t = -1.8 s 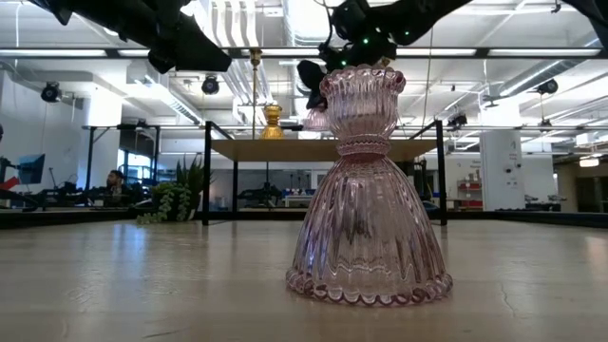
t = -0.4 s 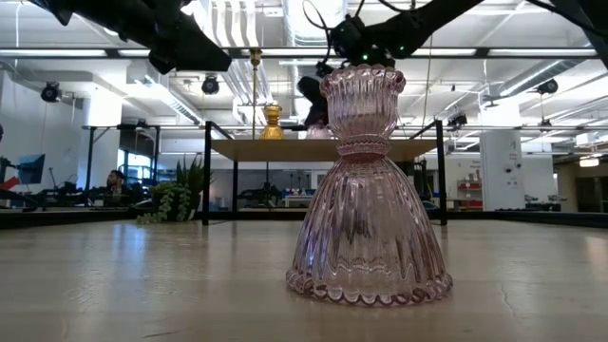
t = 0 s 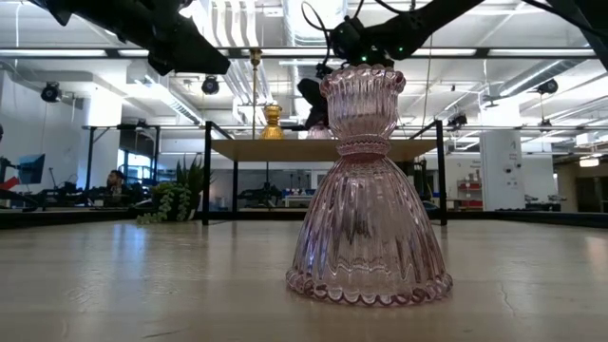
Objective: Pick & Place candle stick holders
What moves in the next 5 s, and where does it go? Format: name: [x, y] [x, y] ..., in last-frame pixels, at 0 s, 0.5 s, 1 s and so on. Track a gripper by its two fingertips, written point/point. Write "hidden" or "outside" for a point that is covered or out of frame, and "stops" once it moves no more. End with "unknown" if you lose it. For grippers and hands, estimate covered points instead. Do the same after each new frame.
robot's right gripper: [308, 126]/[315, 128] [309, 129]/[315, 131] [311, 131]/[318, 133] [309, 135]/[316, 137] [311, 135]/[318, 137] [309, 135]/[318, 138] [309, 136]/[321, 139] [305, 131]/[319, 135] [304, 124]/[320, 128] [302, 109]/[317, 114] [293, 97]/[305, 103]

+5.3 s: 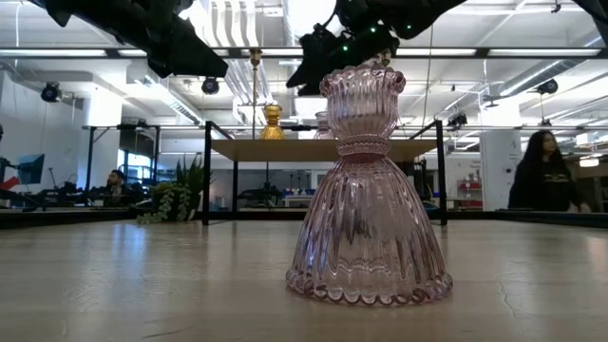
pink glass candlestick holder: [368, 188] [368, 188] [368, 188] [368, 188] [368, 188] [368, 188] [368, 188] [370, 187] [345, 186] [324, 62] [297, 30]
robot's left gripper: [223, 71]/[224, 65] [223, 71]/[224, 65] [220, 55]/[219, 47] [219, 44]/[216, 34] [225, 19]/[223, 7] [224, 15]/[221, 2] stops
robot's right gripper: [287, 86]/[297, 94] [278, 9]/[274, 28] outside outside outside [544, 116]/[522, 129] [447, 166]/[408, 182] [357, 193]/[338, 198] [313, 175]/[311, 178] [304, 50]/[306, 61] [283, 21]/[285, 32]

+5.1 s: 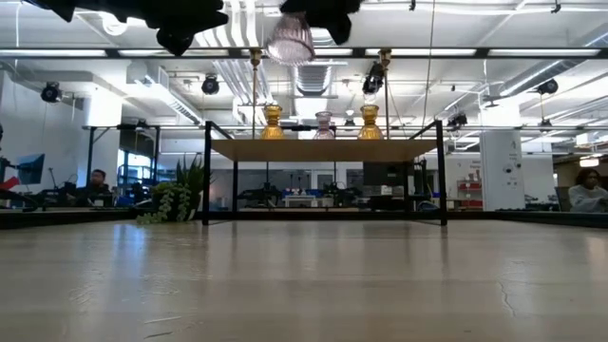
pink glass candlestick holder: [292, 24] [285, 21] [307, 10] [301, 23] [273, 58] [239, 98] [239, 103] [238, 108] [237, 109] [237, 115] [237, 118]
robot's left gripper: [225, 17]/[220, 3] [269, 32]/[266, 12] [272, 17]/outside [266, 2]/outside [232, 19]/[240, 3] [218, 7]/outside stops
robot's right gripper: [282, 14]/[284, 24] [273, 6]/[274, 17] outside/[287, 4] outside/[286, 10] [250, 50]/[255, 57] [229, 90]/[235, 94] [228, 103]/[234, 105] [227, 101]/[232, 104] [227, 100]/[232, 104] [225, 111]/[230, 114] [229, 112]/[236, 116]

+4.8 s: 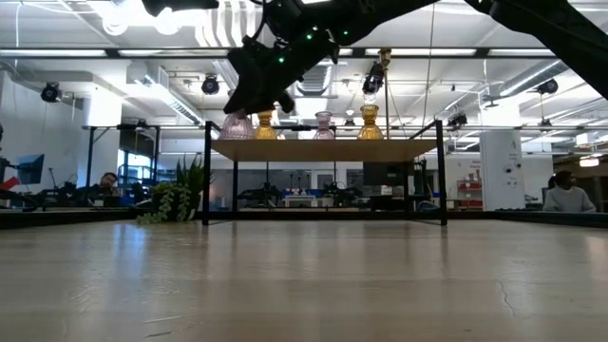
robot's right gripper: [227, 112]/[233, 116] [229, 111]/[236, 114] [226, 108]/[239, 115] [226, 103]/[238, 109] [225, 96]/[235, 102] [226, 100]/[237, 105] [226, 100]/[240, 106] [224, 99]/[242, 106] [230, 79]/[245, 86] [284, 93]/[282, 86] [277, 91]/[274, 82]

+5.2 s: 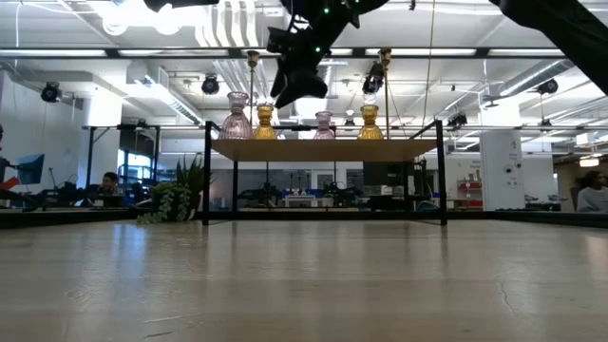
amber glass candlestick holder: [265, 124] [265, 124] [265, 124] [266, 124] [271, 124] [276, 124] stops
robot's right gripper: [276, 105]/[272, 96] [275, 116]/[270, 105] [271, 114]/[267, 104] [271, 116]/[267, 106] [277, 121]/[272, 112] [279, 123]/[275, 114] [281, 122]/[277, 114] [277, 112]/[274, 104] [323, 75]/[321, 75] outside outside

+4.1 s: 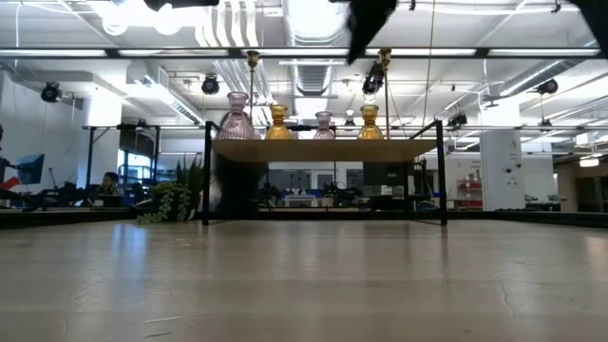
pink glass candlestick holder: hidden hidden hidden hidden hidden hidden hidden hidden [606, 235] [528, 120] [414, 74]
robot's left gripper: [217, 2]/outside [217, 2]/outside [217, 3]/outside [231, 7]/outside [237, 7]/outside [236, 12]/outside [235, 17]/[242, 4] stops
robot's right gripper: [349, 63]/[347, 66] outside outside/[604, 2] outside outside outside outside outside outside [503, 115]/[504, 122] [400, 66]/[404, 74]

